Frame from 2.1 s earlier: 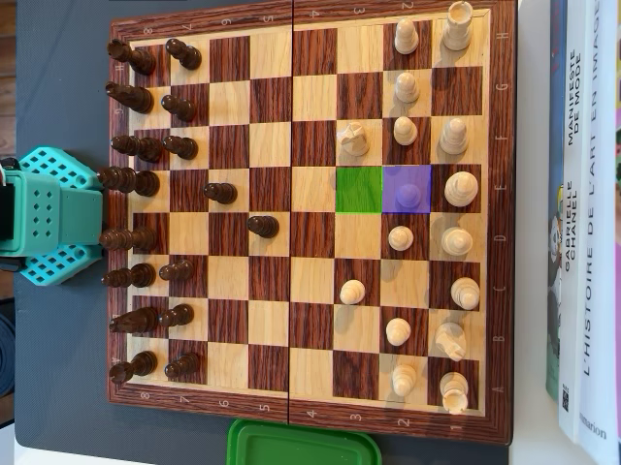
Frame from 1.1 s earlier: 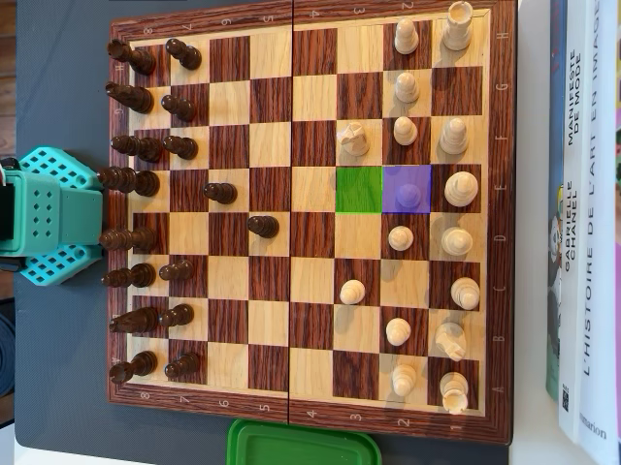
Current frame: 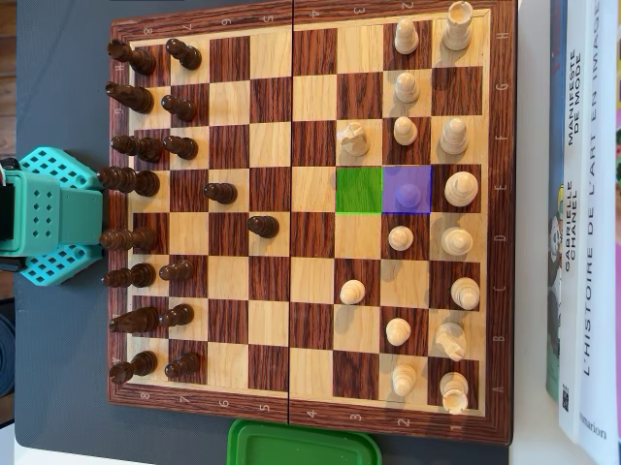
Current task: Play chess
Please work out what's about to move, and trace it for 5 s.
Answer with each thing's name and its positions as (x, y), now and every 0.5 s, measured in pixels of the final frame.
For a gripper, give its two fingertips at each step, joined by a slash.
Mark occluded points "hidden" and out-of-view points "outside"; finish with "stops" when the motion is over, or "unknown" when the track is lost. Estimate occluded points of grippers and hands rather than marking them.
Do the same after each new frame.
gripper: outside outside outside outside (166, 139)/(166, 139) (199, 151)/(199, 151) (282, 146)/(282, 146) (355, 142)/(359, 160) (377, 151)/(382, 171) (393, 161)/(397, 181) (406, 164)/(410, 183)

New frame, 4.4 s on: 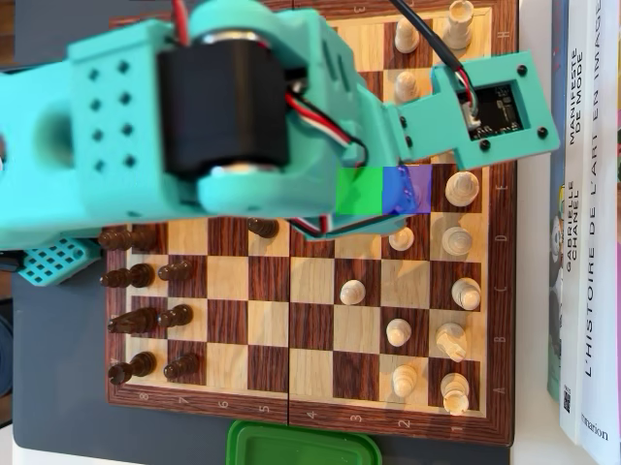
gripper: (393, 160)/(397, 180) (407, 163)/(411, 182) (406, 165)/(410, 184) (415, 164)/(419, 184) (414, 167)/(418, 186) (414, 175)/(417, 190) (414, 175)/(416, 186) (420, 174)/(421, 178) (420, 174)/(421, 178) (395, 173)/(396, 177) (370, 172)/(371, 175)

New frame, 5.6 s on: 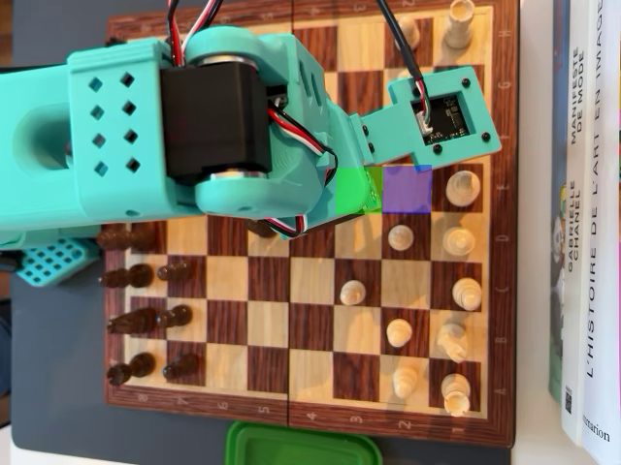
gripper: (353, 167)/(354, 170) (358, 168)/(359, 171) (358, 168)/(361, 176) (359, 168)/(362, 183) (359, 168)/(363, 183) (362, 162)/(366, 178) (343, 150)/(348, 169) (350, 144)/(354, 167) (295, 116)/(296, 151) outside outside

